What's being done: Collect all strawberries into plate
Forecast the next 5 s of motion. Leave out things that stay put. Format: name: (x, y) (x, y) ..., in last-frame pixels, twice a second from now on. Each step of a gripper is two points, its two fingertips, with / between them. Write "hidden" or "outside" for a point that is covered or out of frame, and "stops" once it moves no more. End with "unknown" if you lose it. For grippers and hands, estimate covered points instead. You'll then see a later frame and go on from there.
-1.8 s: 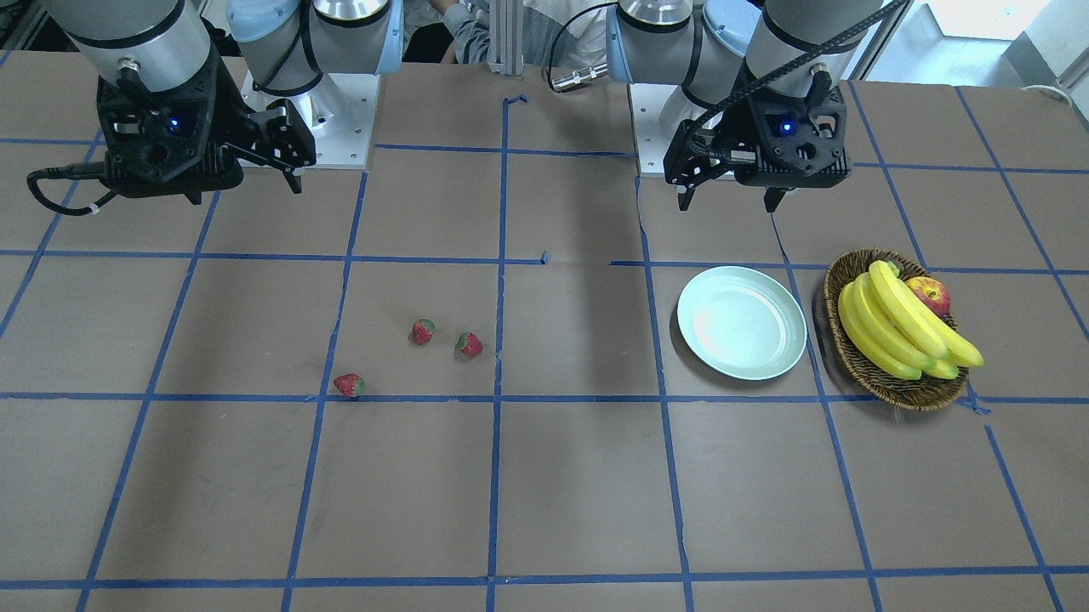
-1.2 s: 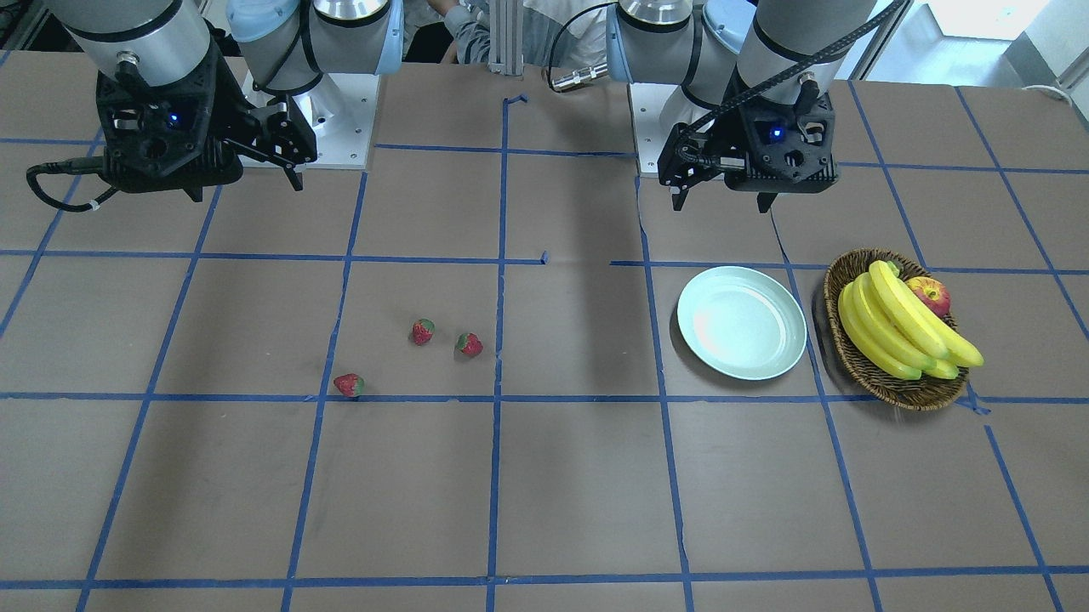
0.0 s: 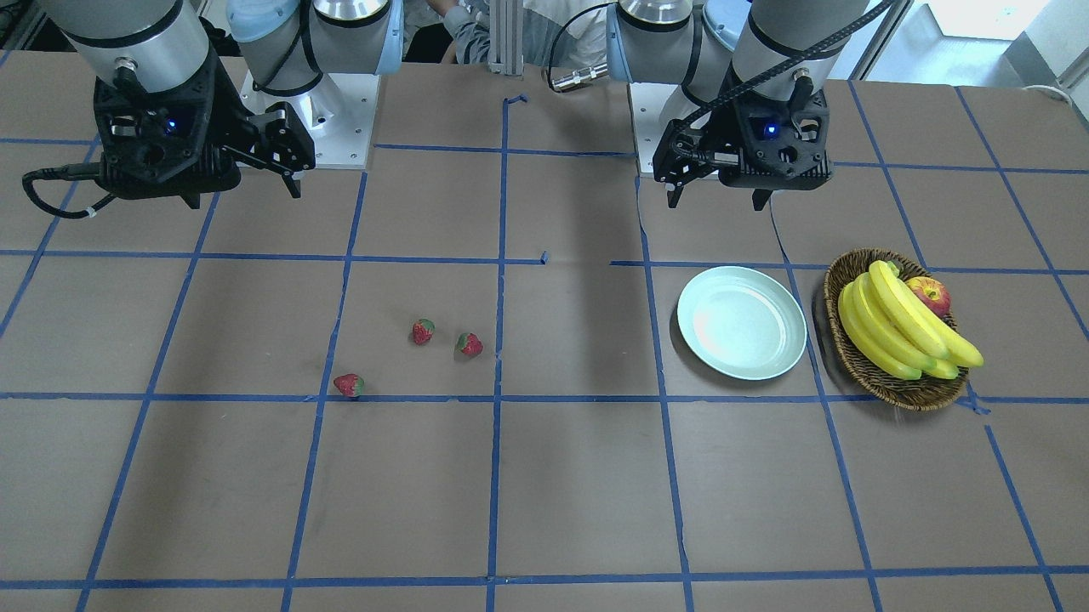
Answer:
red strawberry: (349, 386) (349, 386) (349, 386) (349, 386) (349, 386) (346, 385) (344, 384) (343, 384) (342, 392) (342, 407) (342, 417)
robot's right gripper: (294, 193)/(201, 202) (299, 198)/(208, 207) (318, 259)/(234, 268) (348, 313)/(277, 328) (371, 337)/(309, 360) (375, 347)/(315, 372) (378, 356)/(321, 382) (373, 363)/(321, 387) (353, 373)/(340, 379) (349, 375)/(348, 375) (354, 379)/(329, 389)

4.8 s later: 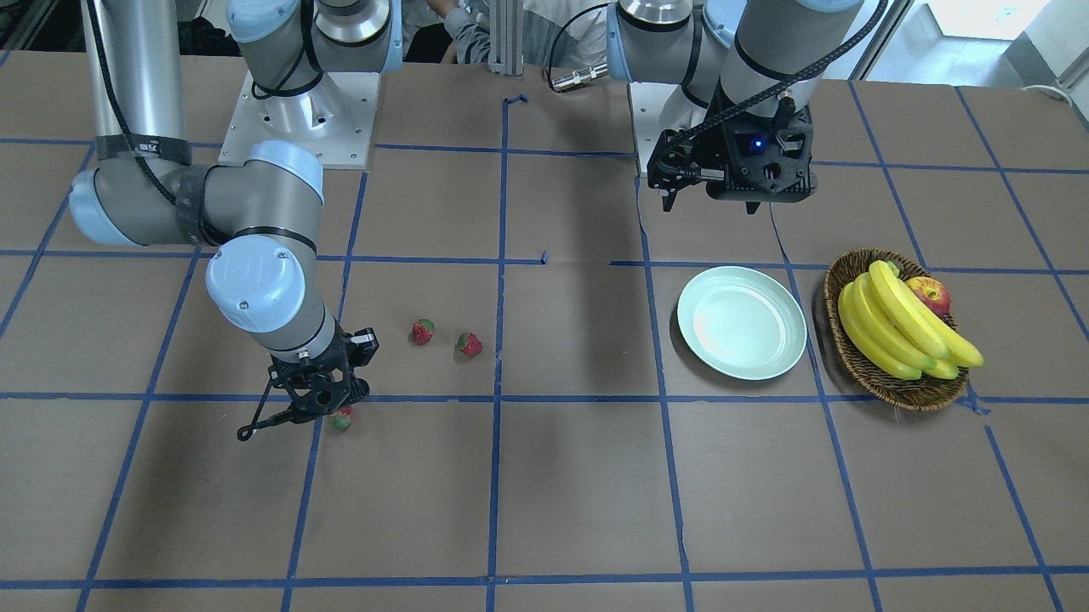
red strawberry: (342, 417) hidden hidden hidden hidden hidden hidden hidden hidden hidden (553, 347)
robot's right gripper: (347, 376)/(340, 379) (367, 392)/(310, 410) (373, 411)/(310, 431) (364, 416)/(324, 428) (351, 422)/(329, 428) (383, 395)/(360, 400) (494, 355)/(472, 359) (551, 335)/(531, 340) (557, 338)/(537, 343) (567, 332)/(526, 343) (549, 310)/(489, 325)

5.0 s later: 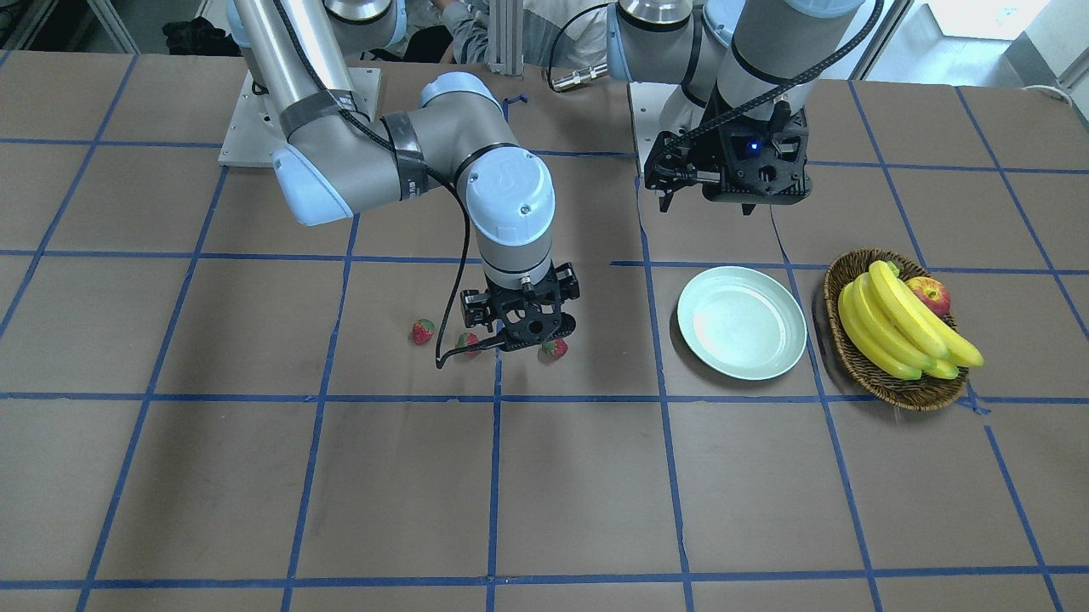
red strawberry: (422, 332) (422, 332) (422, 332) (422, 332) (422, 332) (422, 332) (416, 337) (413, 341) (448, 339) (493, 341) (522, 342)
robot's right gripper: (553, 310)/(493, 326) (471, 306)/(407, 320) (432, 311)/(369, 312) (444, 315)/(385, 310) (446, 324)/(389, 320) (443, 324)/(395, 320) (428, 324)/(411, 322) (426, 335)/(407, 334) (473, 330)/(454, 330) (518, 330)/(500, 330) (530, 333)/(513, 334)

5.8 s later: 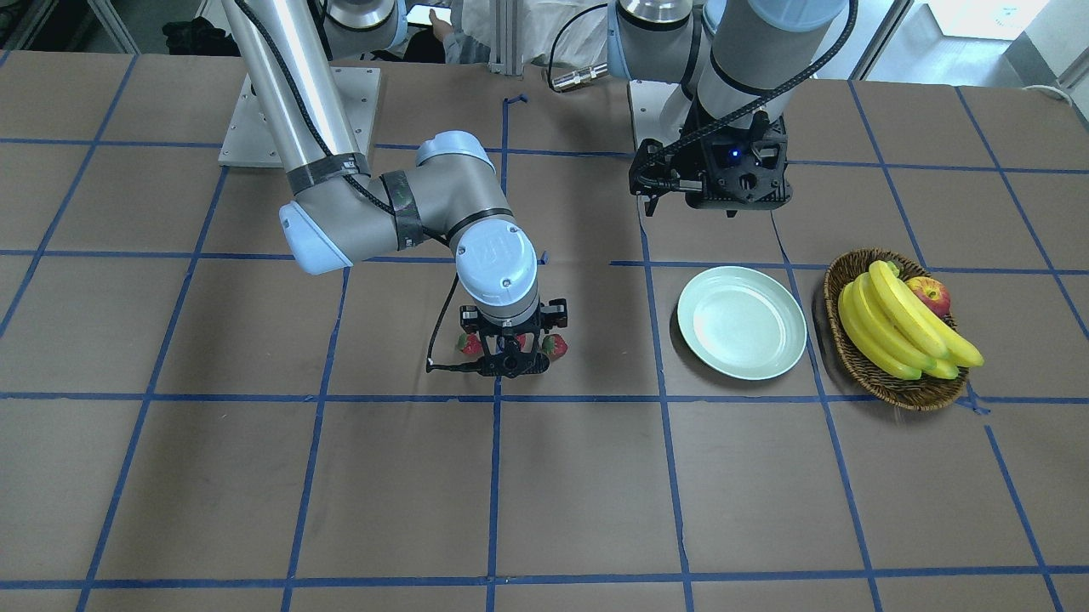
red strawberry: (470, 345) (470, 345) (470, 345) (470, 345) (470, 345) (472, 346) (473, 347) (481, 347) (490, 348) (506, 348) (558, 344)
robot's left gripper: (723, 211)/(649, 212) (724, 211)/(649, 212) (724, 212)/(650, 213) (723, 212)/(649, 214) (722, 212)/(649, 213) (718, 213)/(645, 214) (718, 213)/(645, 214) (718, 213)/(645, 214) (724, 209)/(650, 210) (761, 192)/(682, 197) (772, 188)/(692, 194)
robot's right gripper: (543, 328)/(497, 331) (545, 313)/(483, 318) (500, 308)/(439, 322) (485, 305)/(436, 340) (484, 315)/(448, 360) (491, 321)/(464, 366) (491, 322)/(466, 366) (479, 338)/(468, 356) (474, 343)/(462, 359) (514, 344)/(500, 359) (579, 338)/(566, 352)

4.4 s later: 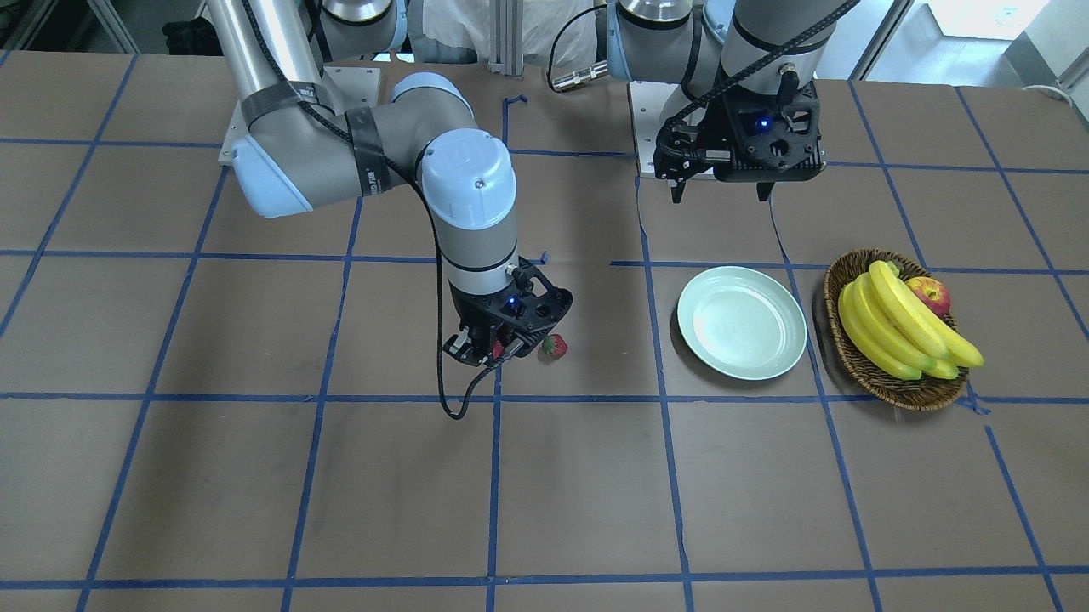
red strawberry: (497, 348) (549, 345) (597, 342) (601, 340) (603, 339) (596, 345) stops
robot's left gripper: (755, 195)/(676, 198) (771, 188)/(691, 194) (773, 185)/(693, 191) (787, 180)/(707, 185) (794, 176)/(714, 181) (797, 175)/(717, 181) (797, 175)/(717, 181) (792, 177)/(713, 183) (780, 188)/(702, 194) (761, 219)/(686, 225) (714, 271)/(647, 280)
robot's right gripper: (504, 347)/(490, 362) (570, 337)/(556, 351) (603, 337)/(591, 351) (607, 335)/(595, 349) (609, 331)/(598, 345) (606, 325)/(590, 344) (610, 298)/(573, 341) (493, 289)/(434, 330) (298, 293)/(217, 318) (264, 246)/(175, 255) (272, 205)/(182, 204)

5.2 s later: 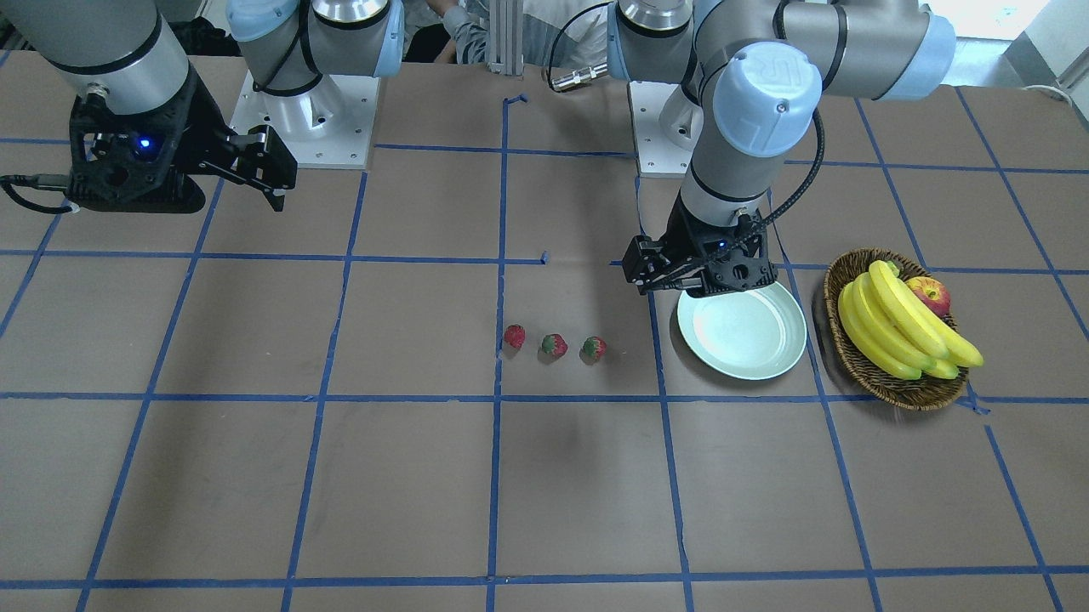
robot's left gripper: (700, 281)/(638, 299) (667, 293)/(620, 330) (632, 327)/(593, 368) (612, 333)/(578, 374) (604, 327)/(572, 368) (599, 331)/(575, 360) (600, 342)/(587, 356) (666, 327)/(649, 340) (735, 317)/(716, 326) (759, 314)/(719, 329) (751, 319)/(699, 350)
robot's right gripper: (282, 206)/(193, 204) (285, 208)/(197, 205) (288, 211)/(202, 207) (295, 215)/(212, 211) (299, 217)/(217, 214) (299, 217)/(218, 214) stops

